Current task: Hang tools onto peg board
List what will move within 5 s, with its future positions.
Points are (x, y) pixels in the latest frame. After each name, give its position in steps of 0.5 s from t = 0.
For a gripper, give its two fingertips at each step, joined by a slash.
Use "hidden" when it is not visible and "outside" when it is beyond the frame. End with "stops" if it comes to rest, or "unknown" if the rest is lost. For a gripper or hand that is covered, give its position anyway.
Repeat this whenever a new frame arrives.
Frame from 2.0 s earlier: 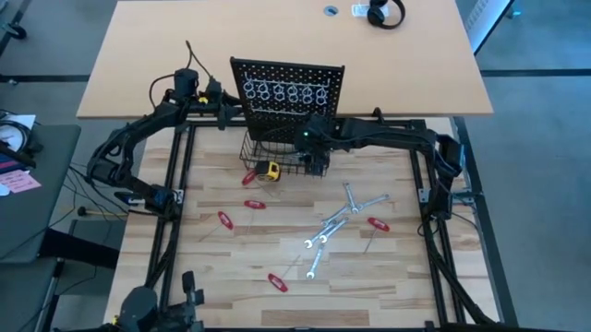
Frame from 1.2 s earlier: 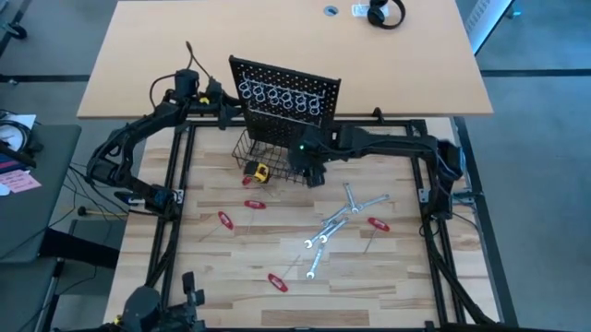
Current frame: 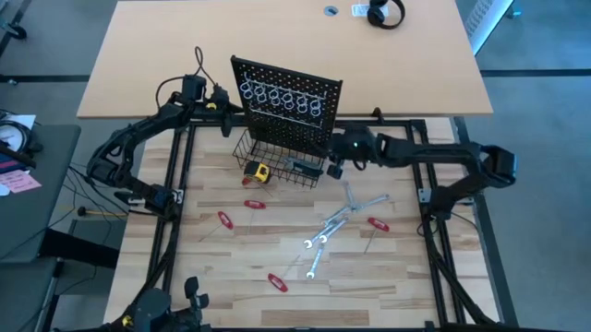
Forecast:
yellow tape measure: (258, 172) (263, 171) (274, 169) stops
gray and black utility knife: (304, 167) (306, 162) (311, 155) stops
robot's left gripper: (245, 111)/(247, 117) (247, 112)/(250, 118) (250, 111)/(253, 117) (248, 113)/(251, 120) (249, 108)/(252, 114) (248, 114)/(251, 121) (236, 120)/(240, 126) (232, 149)/(236, 156) (237, 177)/(242, 184) (238, 197)/(241, 202) (222, 230)/(225, 237)
robot's right gripper: (319, 152)/(321, 146) (322, 136)/(323, 132) (327, 126)/(329, 122) (332, 122)/(334, 118) (328, 121)/(330, 118) (329, 127)/(331, 124) (338, 139)/(339, 135) (343, 205)/(343, 204) (323, 224)/(322, 217) (310, 225)/(308, 214) (309, 223)/(308, 212)

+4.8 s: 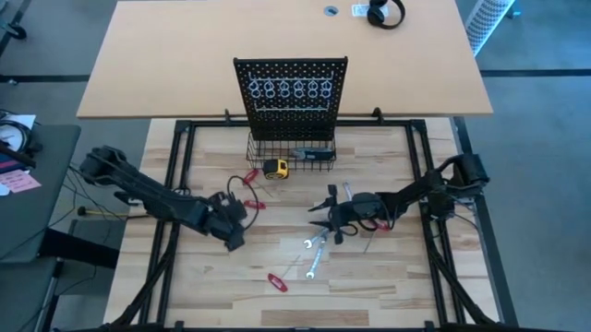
red T-handle hex key: (221, 224) (221, 224) (226, 225) (249, 232) (262, 230) (267, 222) (272, 214) (272, 212) (272, 211) (274, 210) (268, 162)
robot's left gripper: (239, 219)/(240, 223) (211, 223)/(216, 233) (222, 223)/(222, 223) (252, 230)/(252, 230) (261, 236)/(261, 236) (262, 235)/(262, 235) (261, 214)/(261, 220) (273, 206)/(275, 217) (272, 205)/(274, 210) (273, 209)/(274, 210) (271, 201)/(272, 202)
robot's right gripper: (309, 222)/(308, 211) (309, 223)/(308, 212) (309, 223)/(307, 212) (298, 229)/(296, 217) (280, 241)/(271, 226) (265, 236)/(262, 229) (275, 214)/(274, 210) (276, 212)/(275, 208) (276, 212)/(275, 208) (281, 211)/(279, 202) (315, 195)/(315, 185)

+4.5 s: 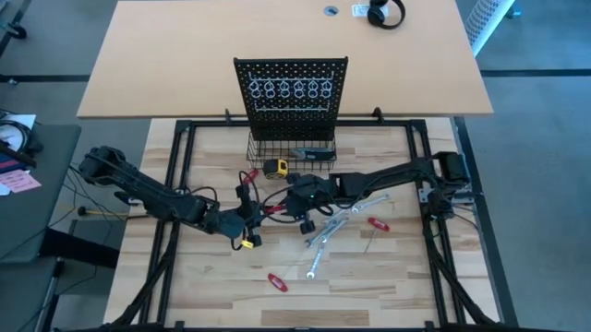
red T-handle hex key: (274, 210) (268, 162) (261, 113) (255, 73) (249, 70) (251, 73) (254, 81) (254, 83) (254, 85) stops
robot's left gripper: (273, 209)/(274, 210) (271, 201)/(272, 202) (236, 108)/(237, 110) (249, 71)/(250, 72) (242, 69)/(243, 71) (243, 72)/(244, 73) (246, 81)/(247, 82) (247, 82)/(248, 84) (241, 77)/(247, 84) (234, 123)/(238, 133) (239, 186)/(243, 194)
robot's right gripper: (281, 211)/(279, 202) (315, 195)/(315, 185) (310, 209)/(310, 199) stops

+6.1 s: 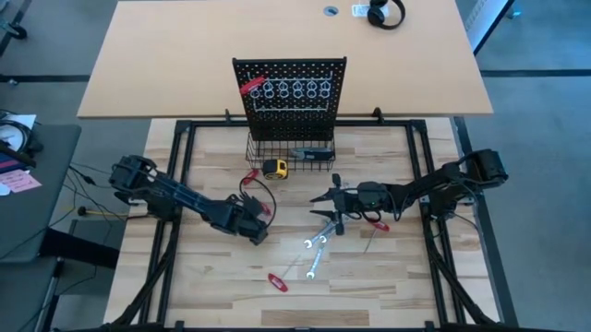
red T-handle hex key: (260, 210) (266, 220) (272, 230) (278, 237) (282, 235) (282, 228) (283, 222) stops
robot's left gripper: (253, 215)/(253, 216) (258, 219)/(258, 219) (272, 241)/(272, 241) (272, 241)/(272, 241) (274, 235)/(274, 235) (269, 222)/(270, 228) (277, 219)/(277, 230) (287, 217)/(288, 232) (289, 218)/(290, 228) (282, 214)/(283, 224) (281, 216)/(282, 222)
robot's right gripper: (309, 211)/(309, 201) (310, 215)/(309, 206) (302, 232)/(298, 215) (284, 240)/(279, 228) (282, 239)/(280, 235) (282, 231)/(281, 227) (282, 225)/(282, 221) stops

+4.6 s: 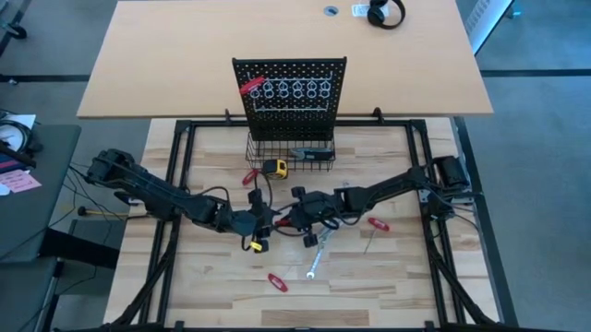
red T-handle hex key: (283, 222) (283, 222) (285, 217) (287, 197) (277, 131) (272, 84) (273, 79) (271, 78) (270, 77) stops
robot's left gripper: (282, 214)/(283, 223) (281, 217)/(282, 222) (281, 221)/(282, 222) (280, 192)/(280, 194) (262, 105)/(263, 106) (260, 85)/(261, 86) (266, 82)/(267, 83) (262, 78)/(265, 80) (263, 78)/(265, 80) (260, 75)/(263, 78) (257, 73)/(265, 81)
robot's right gripper: (282, 225)/(281, 221) (283, 225)/(282, 221) (295, 224)/(293, 213) (308, 219)/(308, 209) (304, 212)/(304, 204) stops

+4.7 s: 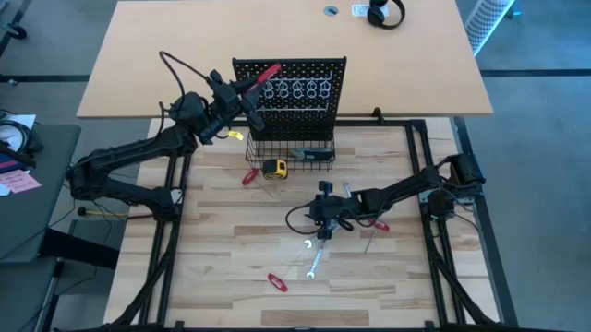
red T-handle hex key: (269, 77) (268, 86) (268, 90) stops
red T-handle hex key: (254, 181) (254, 181) (254, 181) (254, 181) (254, 181) (254, 181) (256, 182) (256, 203) (268, 184) (277, 113) (280, 71)
robot's left gripper: (260, 76)/(264, 79) (249, 75)/(258, 86) (248, 157)/(252, 167) (233, 178)/(239, 184) (237, 176)/(244, 185) (244, 173)/(250, 183) (250, 181)/(252, 185) (251, 204)/(252, 208) (271, 184)/(272, 188) (272, 102)/(274, 107) (271, 61)/(272, 65)

